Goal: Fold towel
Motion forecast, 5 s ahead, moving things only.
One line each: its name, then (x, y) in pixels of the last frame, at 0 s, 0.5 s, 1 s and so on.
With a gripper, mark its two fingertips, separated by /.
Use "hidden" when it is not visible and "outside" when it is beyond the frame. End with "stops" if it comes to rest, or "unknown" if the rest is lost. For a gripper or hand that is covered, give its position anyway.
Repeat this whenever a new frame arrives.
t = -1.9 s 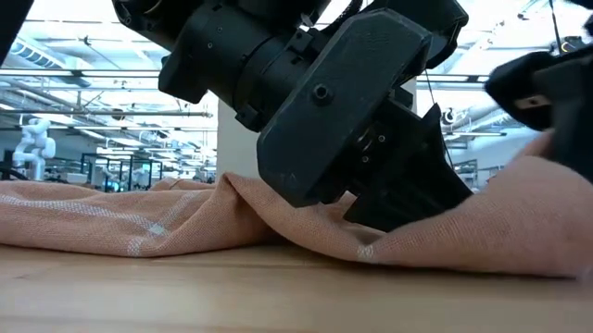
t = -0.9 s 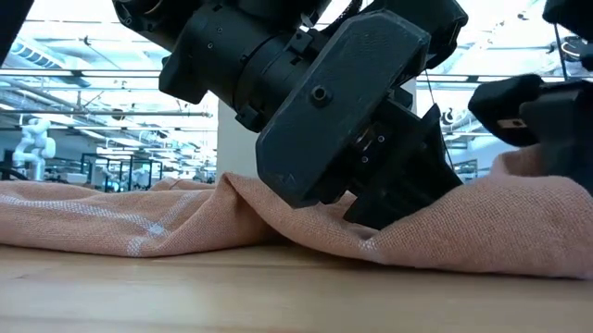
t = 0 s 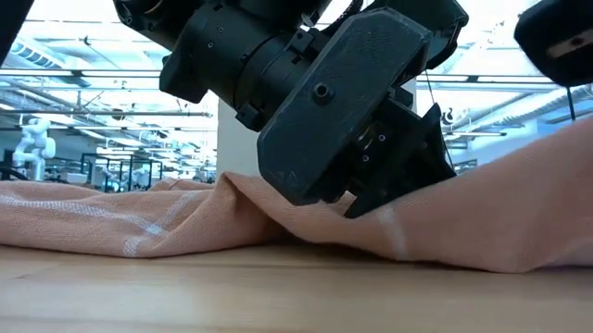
peach towel with white stripes: (334, 216) (331, 224) (347, 237) (354, 242) (357, 244) (355, 246) (350, 245) (347, 242) (347, 242) (347, 242) (352, 237)
left gripper: (497, 235)/(489, 231) (502, 241)/(498, 237) (510, 259)/(516, 253) (435, 287)/(445, 273) (406, 299)/(417, 281) (406, 298)/(418, 281) (402, 252)/(413, 239) (472, 143)/(479, 141) (591, 14)/(591, 23) (591, 23)/(591, 32) (578, 26)/(568, 39)
right gripper: outside outside outside outside (574, 208)/(584, 208) (544, 210)/(555, 211) (521, 205)/(534, 207) (529, 184)/(541, 186) (545, 155)/(556, 159) outside outside

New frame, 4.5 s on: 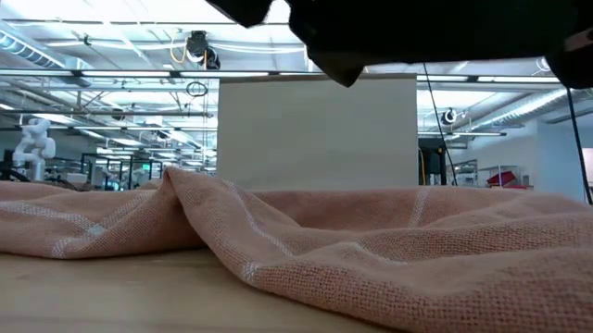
peach towel with white stripes: (347, 242) (352, 237) (357, 231) (361, 226) (375, 192) (364, 201) (362, 205) (368, 205) (372, 205) (371, 190) (334, 170)
left gripper: (591, 23)/(591, 32) (578, 26)/(568, 39) (562, 29)/(544, 45) (547, 32)/(519, 51) (510, 39)/(448, 79) (514, 102)/(471, 108) (485, 130)/(467, 121) (505, 136)/(489, 127) (550, 153)/(533, 142) (486, 130)/(477, 122) (342, 81)/(348, 71)
right gripper: outside outside outside (463, 148)/(482, 148) (452, 79)/(466, 83) (450, 98)/(464, 103) (461, 105)/(474, 111) (477, 98)/(491, 106) (491, 90)/(505, 97) (513, 103)/(533, 112) outside

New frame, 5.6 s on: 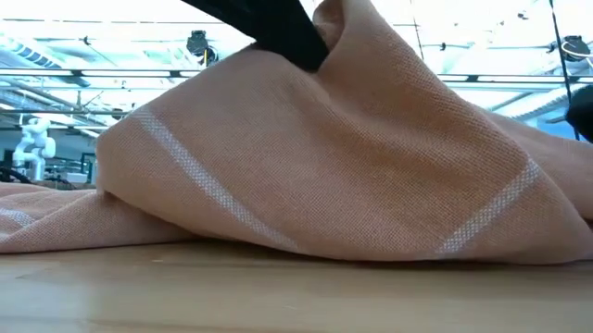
peach towel with white stripes: (324, 166) (304, 156) (284, 148) (269, 149) (270, 152) (271, 155) (266, 155) (261, 155) (250, 165) (283, 166) (320, 168)
left gripper: (315, 68)/(325, 57) (278, 37)/(289, 27) (248, 11)/(259, 2) outside outside outside outside outside (148, 15)/(161, 6) (107, 85)/(117, 71) (182, 87)/(192, 74)
right gripper: outside outside (511, 190)/(534, 198) (514, 190)/(538, 198) (512, 190)/(540, 205) (510, 190)/(542, 213) (500, 195)/(527, 213) (490, 201)/(511, 213) (486, 208)/(505, 215) (565, 166)/(584, 171) outside

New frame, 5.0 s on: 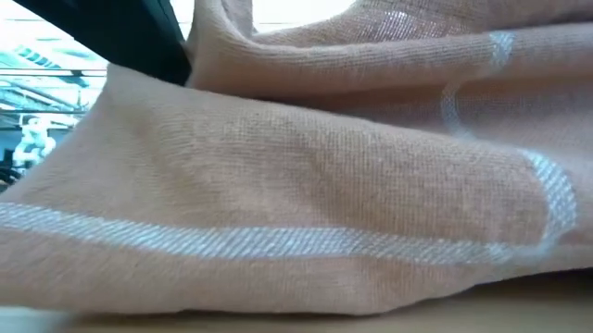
peach towel with white stripes: (320, 168) (357, 165) (346, 187) (335, 209) (329, 224) (329, 229) (329, 231) (332, 226) (343, 221) (352, 218) (356, 216)
left gripper: (182, 87)/(192, 74) (227, 102)/(236, 95) (220, 117)/(231, 111) (213, 133)/(225, 126) (200, 141)/(211, 134) (186, 138)/(195, 134) (236, 153)/(244, 148) (250, 234)/(269, 227) (295, 170)/(311, 160) (373, 93)/(389, 81) (406, 150)/(421, 139)
right gripper: outside outside outside outside outside outside outside outside outside (584, 220)/(591, 220) (565, 213)/(584, 213)

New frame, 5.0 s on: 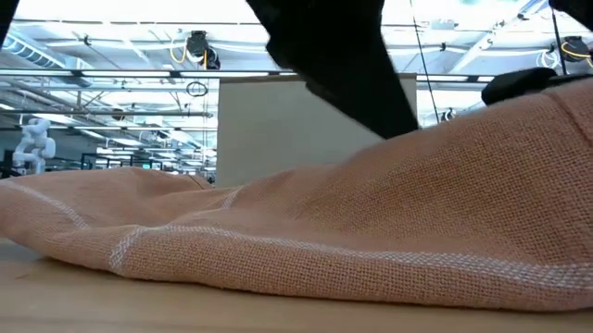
peach towel with white stripes: (356, 216) (347, 223) (366, 214) (368, 210) (372, 198) (375, 186) (375, 186) (374, 190) (367, 202) (361, 215) (355, 223)
left gripper: (406, 150)/(421, 139) (432, 161)/(448, 148) (468, 114)/(490, 97) (421, 108)/(508, 60) (398, 110)/(515, 51) (414, 103)/(520, 49) (462, 71)/(534, 26) (511, 44)/(550, 19) (543, 57)/(567, 42) (574, 71)/(583, 65) (591, 86)/(591, 85)

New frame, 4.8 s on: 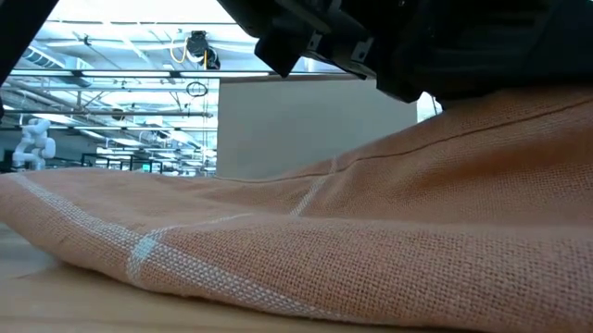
peach towel with white stripes: (357, 222) (353, 224) (349, 227) (345, 229) stops
left gripper: (591, 79)/(591, 79) (591, 96)/(591, 94) (591, 114)/(591, 110) (591, 131)/(591, 126) (591, 132)/(591, 126) (591, 133)/(591, 127) (591, 133)/(591, 127) (591, 132)/(591, 126) (591, 127)/(591, 121) (591, 151)/(591, 142) (591, 143)/(591, 135)

